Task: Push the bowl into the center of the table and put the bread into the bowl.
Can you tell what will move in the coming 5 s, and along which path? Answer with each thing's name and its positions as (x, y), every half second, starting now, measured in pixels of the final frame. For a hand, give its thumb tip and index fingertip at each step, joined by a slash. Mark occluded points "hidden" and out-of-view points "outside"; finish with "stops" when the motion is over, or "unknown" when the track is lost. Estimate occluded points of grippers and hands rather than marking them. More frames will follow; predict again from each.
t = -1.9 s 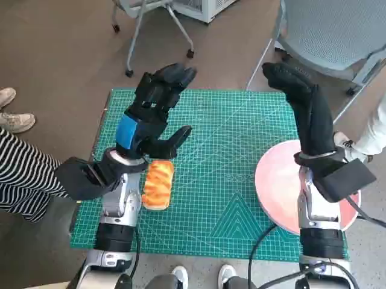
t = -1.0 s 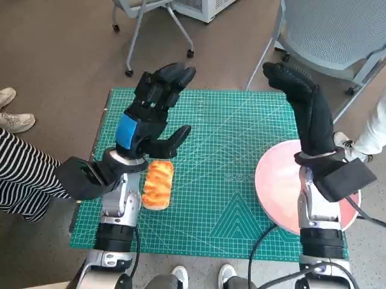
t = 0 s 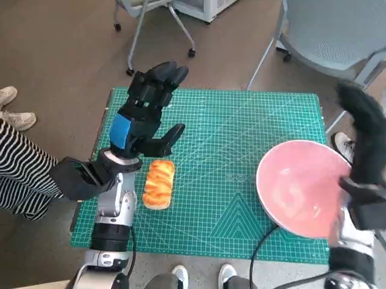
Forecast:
pink bowl: (308, 187) (317, 205) (324, 218) (308, 212) (291, 210) (284, 218) (277, 215) (270, 205) (252, 207) (252, 205) (248, 199)
left robot hand: (183, 126)/(186, 69) (184, 127)/(188, 70) (183, 128)/(187, 70) (181, 128)/(184, 70) (180, 127)/(181, 70) (179, 128)/(180, 70) (179, 129)/(179, 71) (179, 129)/(179, 72) (179, 129)/(180, 72) (184, 129)/(185, 73) (185, 130)/(187, 74)
right robot hand: (384, 114)/(341, 87) (385, 149)/(362, 122) (385, 172)/(371, 147) (385, 168)/(368, 138) (385, 157)/(364, 125) (385, 149)/(361, 122) (385, 137)/(359, 110) (385, 121)/(357, 92) (385, 113)/(367, 84) (385, 116)/(378, 85) (385, 126)/(378, 95)
human hand: outside outside outside outside outside outside outside (188, 64)/(200, 77) (231, 118)/(233, 137) (244, 155)/(234, 170) (209, 136)/(199, 151)

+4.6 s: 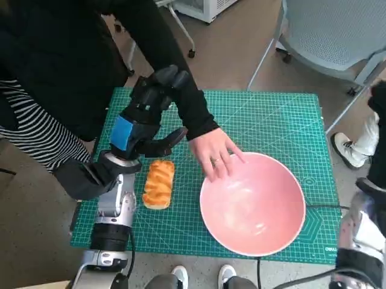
pink bowl: (253, 204) (247, 198) (241, 191) (235, 185) (235, 185) (235, 185) (227, 182) (214, 178) stops
left robot hand: (185, 129)/(186, 73) (186, 130)/(187, 74) (186, 131)/(188, 75) (186, 131)/(189, 76) (182, 130)/(184, 74) (178, 128)/(180, 73) (173, 129)/(174, 73) (166, 131)/(165, 76) (166, 134)/(162, 77) (163, 136)/(159, 79) (157, 139)/(156, 78)
right robot hand: (385, 117)/(380, 85) (385, 128)/(378, 98) (385, 139)/(375, 110) (385, 151)/(373, 122) (368, 151)/(347, 124) (349, 151)/(321, 126) (321, 149)/(293, 126) (307, 141)/(279, 120) (308, 128)/(279, 108) (320, 123)/(287, 99) (331, 124)/(291, 94)
human hand: (245, 161)/(232, 175) (200, 130)/(191, 145) (156, 99)/(149, 115) (111, 67)/(107, 85) outside outside outside outside outside outside outside

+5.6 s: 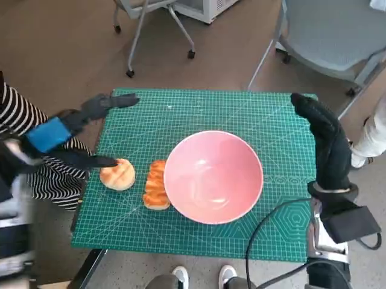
long ridged bread: (158, 185) (158, 185) (158, 185) (158, 185) (158, 185) (158, 184) (159, 183) (159, 182) (161, 180) stops
left robot hand: (115, 162)/(137, 100) (113, 185)/(145, 123) (125, 202)/(159, 144) (140, 204)/(171, 148) (148, 202)/(176, 149) (152, 199)/(175, 149) (153, 196)/(173, 147) (154, 193)/(171, 145) (156, 189)/(172, 152) (157, 186)/(170, 155) (158, 185)/(168, 157)
right robot hand: (339, 128)/(295, 96) (340, 128)/(296, 96) (342, 127)/(298, 95) (346, 128)/(301, 95) (351, 128)/(305, 95) (353, 129)/(307, 95) (355, 130)/(309, 96) (357, 131)/(310, 96) (357, 132)/(311, 97) (357, 133)/(311, 98) (358, 135)/(312, 100)

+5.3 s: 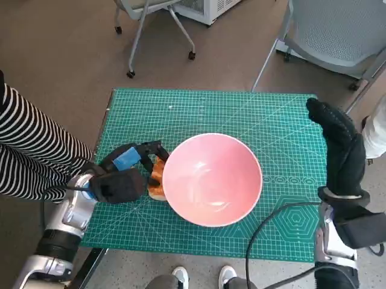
long ridged bread: (161, 177) (154, 171) (145, 156) (141, 140) (145, 132) (179, 141) (205, 153) (221, 168) (227, 186) (219, 174) (218, 170)
left robot hand: (159, 184)/(167, 158) (148, 178)/(160, 154) (137, 164)/(149, 141) (132, 151)/(143, 125) (134, 144)/(147, 118) (162, 154)/(182, 129) (190, 162)/(211, 142) (195, 171)/(223, 141) (182, 168)/(212, 124) (133, 152)/(153, 95) (107, 164)/(129, 107)

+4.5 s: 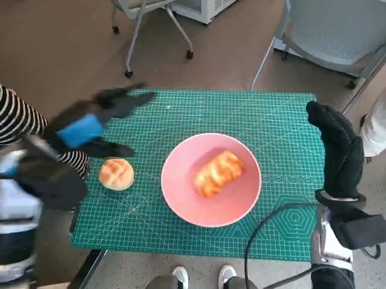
round bread bun: (118, 174) (118, 174) (118, 174) (118, 174) (119, 171) (121, 166) (128, 151) (160, 143) (195, 154) (203, 167) (210, 180)
left robot hand: (133, 152)/(153, 95) (107, 164)/(129, 107) (107, 181)/(133, 130) (111, 193)/(135, 150) (112, 187)/(136, 149) (115, 180)/(138, 148) (119, 164)/(143, 135) (146, 156)/(178, 125) (178, 165)/(215, 134) (186, 176)/(223, 143) (194, 187)/(232, 151)
right robot hand: (357, 138)/(311, 104) (356, 137)/(310, 103) (355, 137)/(309, 103) (359, 138)/(311, 104) (361, 139)/(313, 104) (362, 140)/(314, 104) (364, 140)/(315, 104) (365, 139)/(315, 103) (365, 139)/(315, 103) (368, 140)/(316, 103) (370, 140)/(318, 103)

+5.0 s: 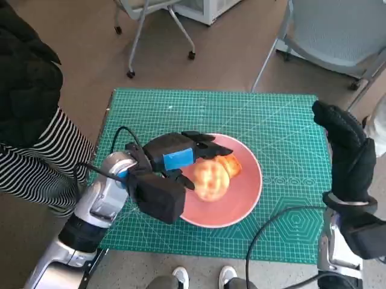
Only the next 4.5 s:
round bread bun: (210, 180) (213, 185) (217, 190) (220, 195) stops
left robot hand: (194, 187)/(232, 151) (187, 161)/(217, 112) (180, 135)/(202, 73) (173, 110)/(188, 34) (173, 111)/(190, 35) (173, 113)/(192, 36) (173, 114)/(193, 36) (172, 114)/(192, 38) (171, 115)/(192, 40) (169, 117)/(191, 43)
right robot hand: (370, 140)/(318, 103) (374, 123)/(317, 86) (378, 105)/(316, 69) (382, 88)/(315, 52) (381, 87)/(313, 51) (379, 86)/(310, 50) (376, 86)/(308, 49) (374, 86)/(307, 50) (372, 86)/(306, 50) (369, 87)/(303, 51)

